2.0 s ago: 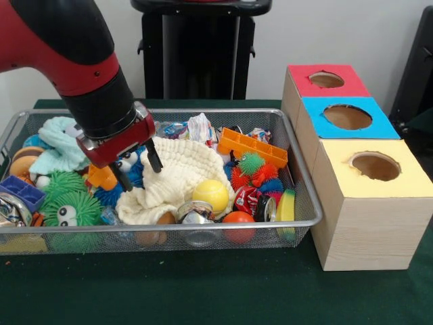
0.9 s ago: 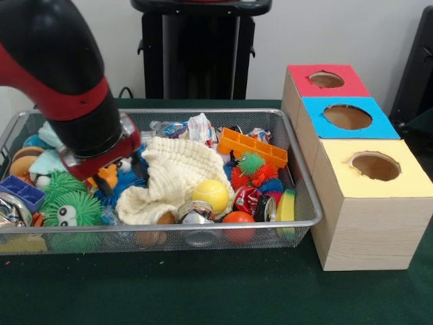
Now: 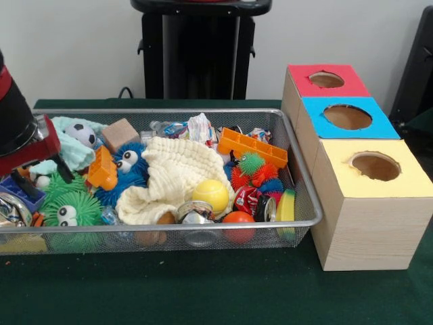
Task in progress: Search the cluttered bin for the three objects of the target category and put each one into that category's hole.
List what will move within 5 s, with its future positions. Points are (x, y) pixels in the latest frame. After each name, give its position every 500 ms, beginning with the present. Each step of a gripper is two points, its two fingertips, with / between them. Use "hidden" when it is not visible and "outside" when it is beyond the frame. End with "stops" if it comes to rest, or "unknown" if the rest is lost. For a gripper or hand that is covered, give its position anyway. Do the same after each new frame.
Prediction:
gripper: (66, 187)/(39, 200) (60, 178)/(33, 190) (62, 175)/(36, 187) (67, 185)/(41, 197) (68, 190)/(44, 201) (58, 197)/(33, 209) stops

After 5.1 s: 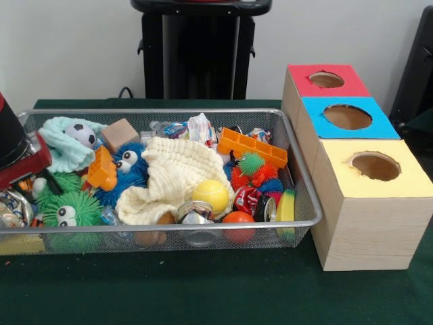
green puffer ball with eyes: (58, 192) (56, 193) (58, 192) (63, 190) (66, 188) (67, 187) (71, 181) (107, 170) (144, 161) (168, 153) (179, 148)
purple toy brick: hidden hidden hidden (28, 203) (30, 210) (31, 215) stops
orange striped tiger toy: (35, 223) (35, 223) (35, 223) (35, 223) hidden hidden (38, 214) stops
gripper: (49, 202)/(33, 211) (39, 211)/(39, 211) (45, 207)/(45, 207) (59, 199)/(59, 199) (67, 189)/(67, 189) (73, 187)/(73, 187) (80, 177)/(80, 177) (109, 157)/(109, 157) (152, 145)/(152, 145) (171, 138)/(171, 138) (191, 133)/(191, 133)

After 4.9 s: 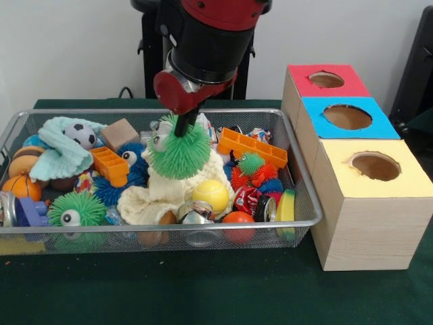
green puffer ball with eyes: (179, 149) (181, 144) (169, 147) (159, 153) (136, 186) (136, 189) stops
crumpled polka-dot wrapper: (85, 187) (85, 187) (85, 187) (85, 187) (85, 187) (85, 187) (85, 187) (85, 187) (84, 190) (81, 194) (78, 197)
short orange toy brick: (110, 166) (110, 166) (110, 166) (110, 166) (104, 166) (104, 166) (104, 166) (104, 166) (103, 166) stops
gripper: (182, 135)/(182, 135) (190, 131)/(190, 131) (174, 134)/(174, 134) (160, 138)/(160, 138) (170, 132)/(149, 144) (165, 134)/(143, 146) (102, 152)/(76, 162) (74, 166)/(49, 177) (86, 186)/(63, 197) (91, 204)/(68, 216) (85, 213)/(62, 226)

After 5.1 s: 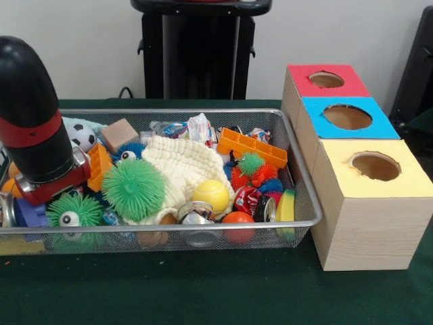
green puffer ball with eyes: (133, 190) (133, 190) (133, 190) (133, 190) (138, 189) (145, 188) (149, 189) (147, 189) (145, 187) (145, 186) (144, 182)
green puffer ball with eyes: (75, 223) (75, 223) (75, 223) (74, 223) (83, 219) (98, 210) (113, 204) (127, 203) (139, 199) (141, 197) (164, 193)
crumpled polka-dot wrapper: (77, 198) (76, 199) (74, 200) (69, 200) (82, 195) (110, 188) (136, 176) (145, 160) (145, 143) (142, 134) (163, 123)
gripper: (85, 213)/(62, 226) (84, 211)/(62, 225) (71, 219)/(71, 219) (71, 218)/(71, 218) (72, 215)/(72, 215) (114, 196)/(114, 196) (148, 189)/(148, 189) (158, 169)/(158, 169) (158, 156)/(158, 156) (155, 152)/(155, 152) (173, 140)/(173, 140)

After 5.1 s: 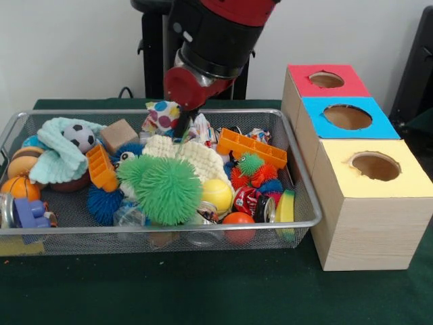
green puffer ball with eyes: (169, 192) (176, 191) (174, 192) (173, 193) (173, 192) (164, 198) (157, 202) stops
crumpled polka-dot wrapper: (167, 121) (199, 98) (210, 99) (208, 104) (204, 108) (201, 109) (194, 162) (193, 175) stops
gripper: (183, 136)/(183, 136) (215, 109)/(215, 109) (223, 112)/(223, 112) (218, 121)/(218, 121) (215, 120)/(215, 120) (213, 120)/(213, 120) (218, 116)/(201, 124) (211, 117)/(194, 125) (148, 134)/(124, 142) (77, 162)/(50, 170) (66, 181)/(41, 191)

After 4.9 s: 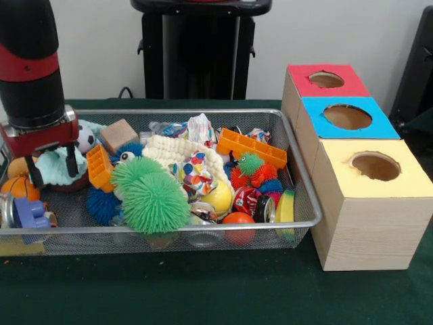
purple toy brick: (30, 217) (30, 217) (30, 217) (29, 217) (29, 217) (28, 216) (25, 213) (19, 210) (12, 207) (6, 207) (30, 217)
orange striped tiger toy: (42, 217) (42, 217) (42, 217) (41, 219) (41, 219) (41, 219) (42, 218) (40, 216) (33, 211) (43, 212) (53, 226)
gripper: (65, 179)/(39, 188) (76, 188)/(53, 199) (85, 198)/(62, 210) (77, 215)/(55, 228) (76, 215)/(55, 228) (77, 217)/(57, 230) (81, 218)/(60, 232) (76, 217)/(56, 231) (72, 211)/(51, 225) (47, 196)/(22, 211) (2, 186)/outside

